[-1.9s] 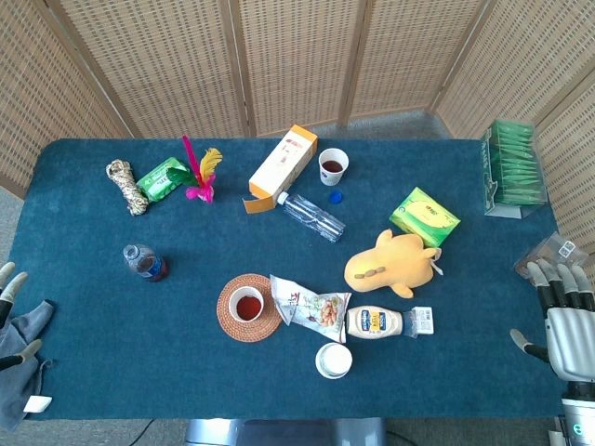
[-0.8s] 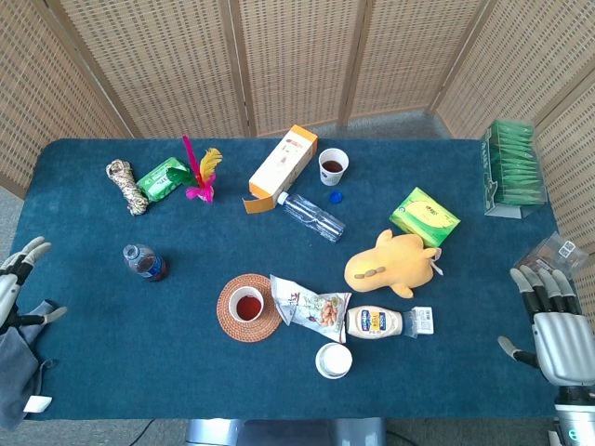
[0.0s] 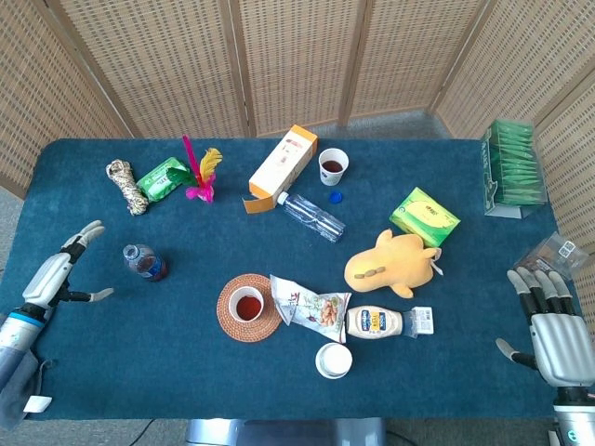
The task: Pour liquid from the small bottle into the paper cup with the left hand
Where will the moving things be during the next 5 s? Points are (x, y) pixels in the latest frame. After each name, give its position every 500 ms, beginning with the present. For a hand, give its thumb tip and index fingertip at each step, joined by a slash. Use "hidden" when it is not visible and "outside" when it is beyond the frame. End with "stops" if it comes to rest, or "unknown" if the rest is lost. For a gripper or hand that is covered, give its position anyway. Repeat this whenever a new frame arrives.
small bottle with blue label and dark red liquid: (146, 263) (146, 263) (146, 263) (146, 263) (146, 263) (147, 261) (147, 259) (138, 257) (141, 258) (160, 261) (183, 265)
left robot hand: (113, 290)/(104, 228) (127, 288)/(120, 229) (139, 285)/(132, 226) (147, 286)/(140, 227) (153, 284)/(147, 225) (155, 274)/(152, 226) (155, 268)/(156, 239) (146, 269)/(150, 242) (149, 273)/(158, 245) (166, 275)/(181, 249) (189, 277)/(207, 254)

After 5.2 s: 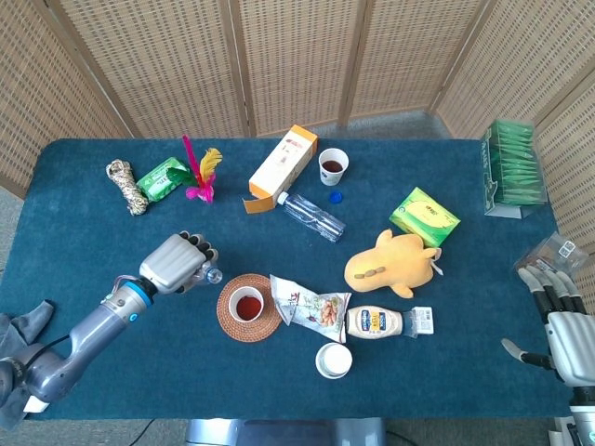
small bottle with blue label and dark red liquid: (193, 267) (207, 267) (214, 266) (214, 264) (212, 264) (211, 262) (212, 260) (214, 259) (214, 259) (210, 264) (199, 268)
left robot hand: (199, 278)/(217, 256) (213, 280)/(232, 260) (219, 281)/(239, 263) (221, 282)/(242, 267) (219, 283)/(240, 270) (219, 283)/(240, 270) (220, 283)/(243, 270) (222, 283)/(244, 271) (222, 283)/(245, 271) (218, 284)/(240, 269) (204, 281)/(221, 259)

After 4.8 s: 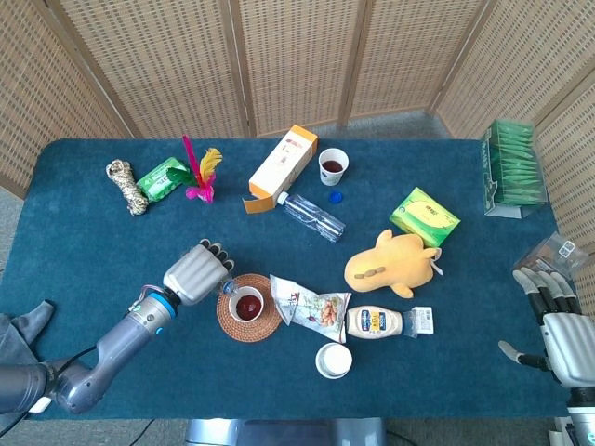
small bottle with blue label and dark red liquid: (208, 270) (184, 264) (141, 242) (127, 233) (141, 234) (152, 234) (161, 236) (164, 238) (161, 239) stops
left robot hand: (214, 284)/(232, 267) (189, 276)/(205, 248) (151, 257)/(156, 227) (138, 243)/(136, 214) (152, 241)/(151, 218) (162, 242)/(162, 219) (170, 244)/(170, 219) (174, 247)/(171, 214) (171, 249)/(161, 205) (168, 251)/(153, 203) (171, 257)/(152, 203)
right robot hand: (500, 342)/(514, 271) (494, 345)/(506, 274) (487, 348)/(496, 278) stops

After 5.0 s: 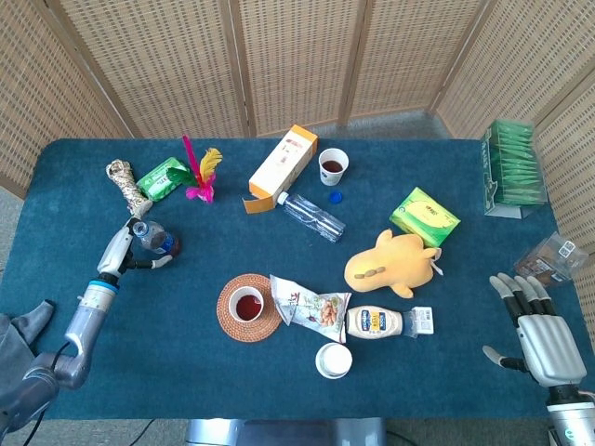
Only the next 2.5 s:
left robot hand: (171, 257)/(152, 203) (164, 259)/(144, 207) (148, 269)/(129, 212) (101, 287)/(82, 226) (44, 302)/(25, 237) (25, 314)/(5, 248)
right robot hand: (484, 348)/(491, 277) (482, 348)/(489, 279) (481, 350)/(486, 281) (480, 351)/(485, 282) (496, 339)/(507, 271) (510, 324)/(533, 257)

